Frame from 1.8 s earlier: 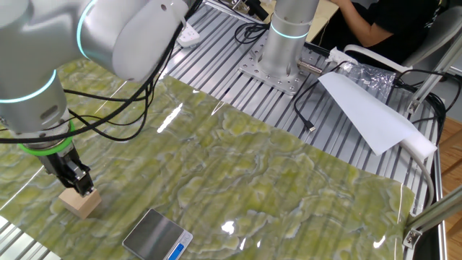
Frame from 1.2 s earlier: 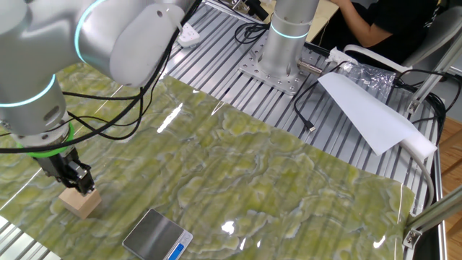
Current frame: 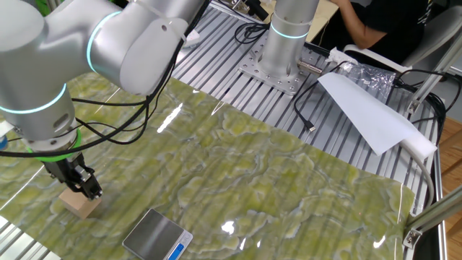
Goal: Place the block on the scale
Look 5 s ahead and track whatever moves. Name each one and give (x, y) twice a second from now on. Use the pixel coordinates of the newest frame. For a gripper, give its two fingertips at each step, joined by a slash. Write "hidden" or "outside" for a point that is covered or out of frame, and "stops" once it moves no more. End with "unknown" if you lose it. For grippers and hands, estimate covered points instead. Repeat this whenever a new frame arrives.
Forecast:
wooden block: (80, 200) (80, 200) (80, 200) (80, 200) (80, 200) (79, 198) (78, 194) (79, 186) (79, 180) (83, 180) (92, 184)
gripper: (91, 197)/(65, 180) (91, 202)/(66, 185) (92, 203)/(67, 186) (91, 203)/(68, 187) (88, 202)/(70, 190) (88, 200)/(70, 188) (89, 193)/(70, 181) (91, 184)/(72, 171) (88, 180)/(69, 167) (97, 181)/(78, 168) (106, 187)/(88, 173)

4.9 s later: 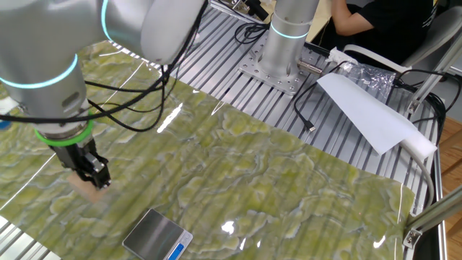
wooden block: (89, 184) (101, 186) (103, 191) (104, 192) (105, 192) stops
gripper: (100, 187)/(81, 173) (112, 187)/(93, 173) (116, 194)/(97, 179) (116, 195)/(97, 180) (116, 194)/(97, 180) (116, 195)/(97, 181) (117, 194)/(97, 181) stops

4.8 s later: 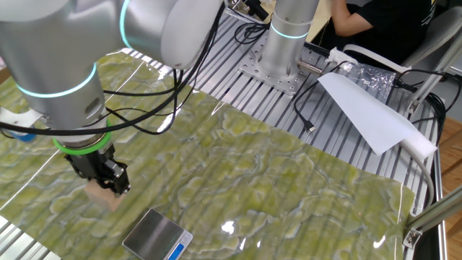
wooden block: (105, 193) (111, 195) (117, 198) (124, 202) (136, 213) (140, 219) (147, 227) (152, 232) (152, 233) stops
gripper: (117, 193)/(96, 182) (117, 193)/(95, 183) (124, 194)/(103, 183) (134, 201)/(112, 189) (146, 211)/(125, 199) (151, 220)/(130, 207) (155, 227)/(134, 214) (163, 232)/(143, 218) (163, 235)/(143, 221) (163, 237)/(144, 223) (163, 239)/(144, 225)

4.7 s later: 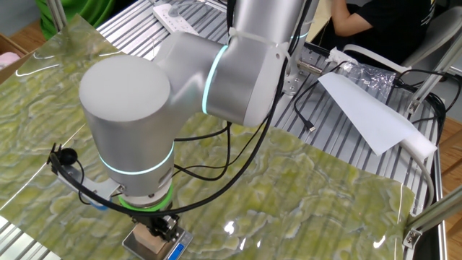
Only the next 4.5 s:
gripper: (164, 238)/(144, 225) (165, 239)/(146, 225) (168, 240)/(144, 222) (173, 239)/(138, 213) (168, 221)/(139, 202) (161, 200)/(138, 186) (149, 179)/(142, 175) (146, 159)/(146, 159) (152, 149)/(152, 149) (156, 143)/(156, 143)

